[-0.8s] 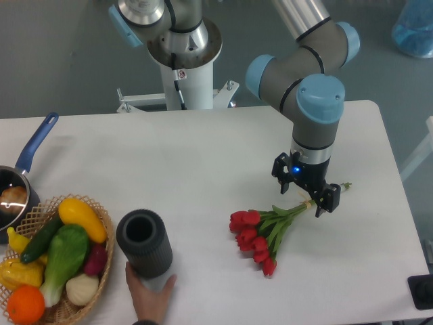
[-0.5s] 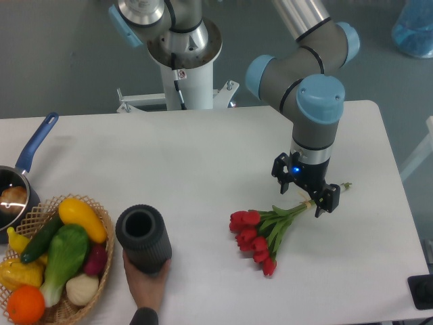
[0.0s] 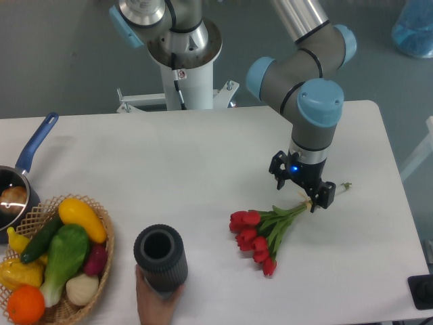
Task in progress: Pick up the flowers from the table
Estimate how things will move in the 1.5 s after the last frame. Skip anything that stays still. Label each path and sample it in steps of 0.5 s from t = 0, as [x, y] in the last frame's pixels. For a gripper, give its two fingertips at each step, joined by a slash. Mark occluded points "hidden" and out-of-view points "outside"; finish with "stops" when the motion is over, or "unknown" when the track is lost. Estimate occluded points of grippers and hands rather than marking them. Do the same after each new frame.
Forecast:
gripper: [313, 211]/[282, 190] [306, 206]/[279, 183] [289, 220]/[263, 197] [283, 234]/[255, 212]

